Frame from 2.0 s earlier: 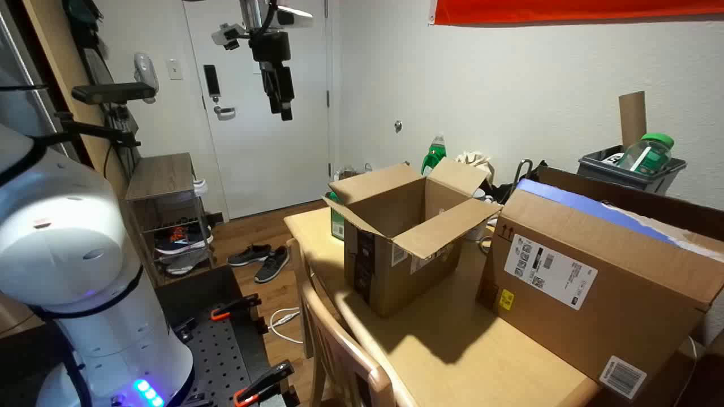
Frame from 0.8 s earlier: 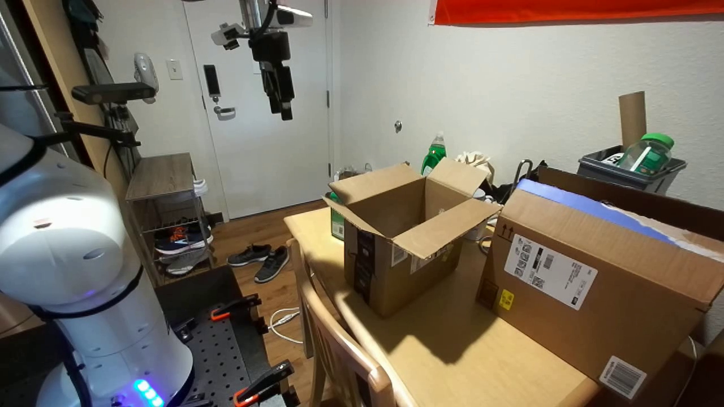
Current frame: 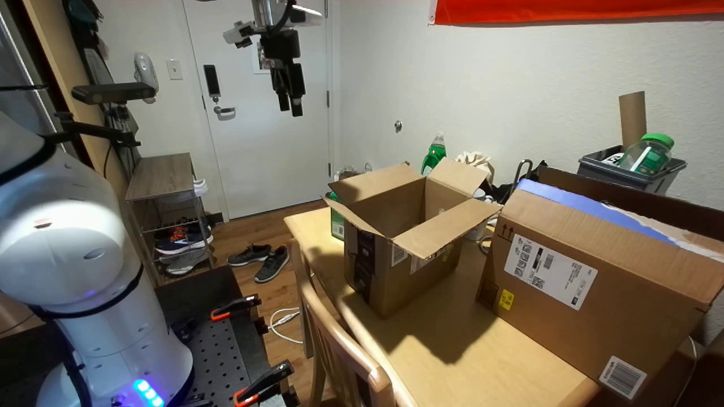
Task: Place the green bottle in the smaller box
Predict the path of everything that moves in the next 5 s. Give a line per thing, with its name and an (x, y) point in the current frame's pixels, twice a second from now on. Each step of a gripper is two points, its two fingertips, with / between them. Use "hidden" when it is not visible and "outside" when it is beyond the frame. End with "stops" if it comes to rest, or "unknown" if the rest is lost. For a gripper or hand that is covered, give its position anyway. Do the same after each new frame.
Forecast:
gripper: (299, 116)/(286, 110) (312, 113)/(298, 109) (319, 112)/(304, 110) (322, 115)/(306, 113) (328, 119)/(311, 116) (334, 117)/(318, 115) (337, 120)/(319, 119) (339, 128)/(321, 126) (345, 136)/(326, 134) (343, 141)/(324, 139) (343, 145)/(325, 142)

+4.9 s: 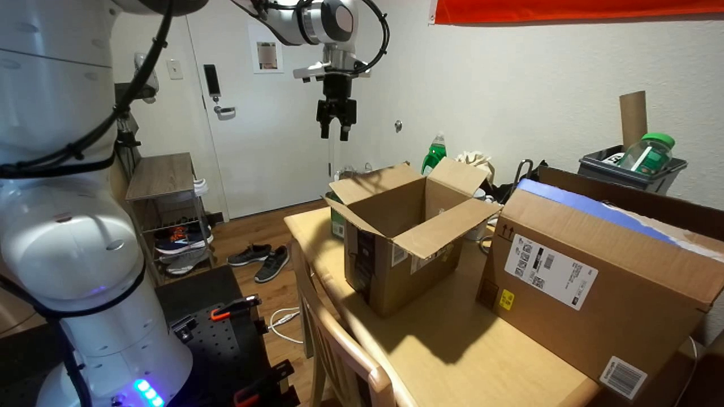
green bottle: (344, 216) (344, 216) (344, 216) (344, 216) (344, 216) (344, 216) (344, 216) (343, 212) (342, 206) (342, 200) (341, 180)
gripper: (343, 141)/(325, 139) (340, 163)/(323, 158) (345, 172)/(329, 167) (354, 179)/(338, 173) (357, 179)/(341, 172) (354, 181)/(339, 174) (353, 186)/(338, 180) (349, 189)/(338, 184) (348, 189)/(338, 184) (345, 178)/(334, 173) (342, 157)/(331, 153)

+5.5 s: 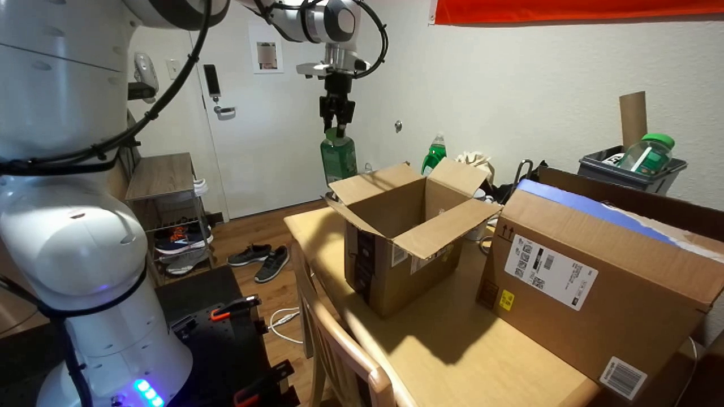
green bottle: (339, 159) (346, 140) (352, 131) (363, 139) (372, 150) (379, 161) (382, 171) (385, 182) (384, 196) (381, 212) (373, 222)
gripper: (339, 138)/(328, 134) (345, 115)/(334, 112) (349, 99)/(337, 96) (363, 110)/(353, 105) (372, 121)/(363, 114) (381, 132)/(372, 124) (387, 137)/(377, 128) (390, 148)/(380, 138) (394, 168)/(384, 157) (389, 189)/(380, 177) (385, 204)/(375, 192)

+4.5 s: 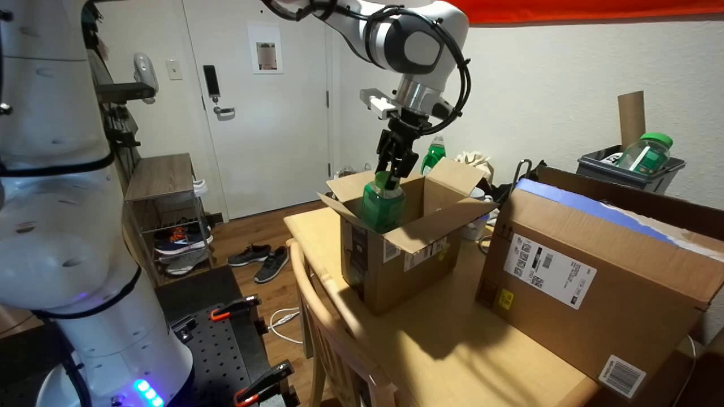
green bottle: (381, 211) (374, 222) (366, 232) (361, 240) (361, 242) (361, 244) stops
gripper: (390, 188)/(380, 176) (385, 203)/(376, 191) (380, 214)/(371, 202) (378, 220)/(368, 208) (379, 222)/(369, 210) (378, 221)/(368, 208) (378, 221)/(368, 208) (381, 217)/(367, 200) (380, 204)/(366, 187) (378, 194)/(363, 178) (373, 185)/(358, 169)

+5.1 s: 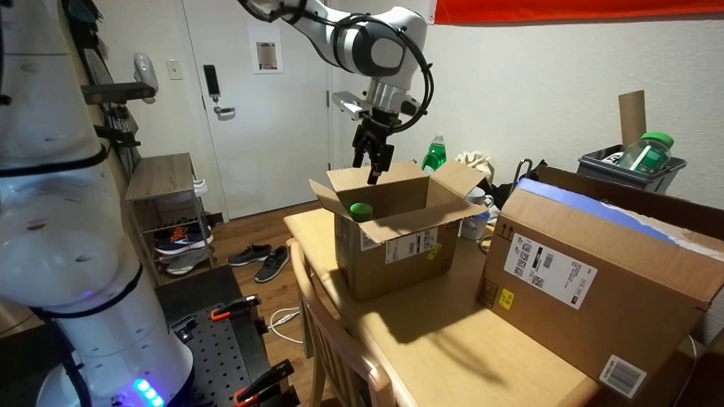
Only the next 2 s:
gripper: (372, 184)/(357, 168) (366, 178)/(352, 163) (360, 174)/(346, 159) (355, 173)/(341, 158) (353, 178)/(339, 162)

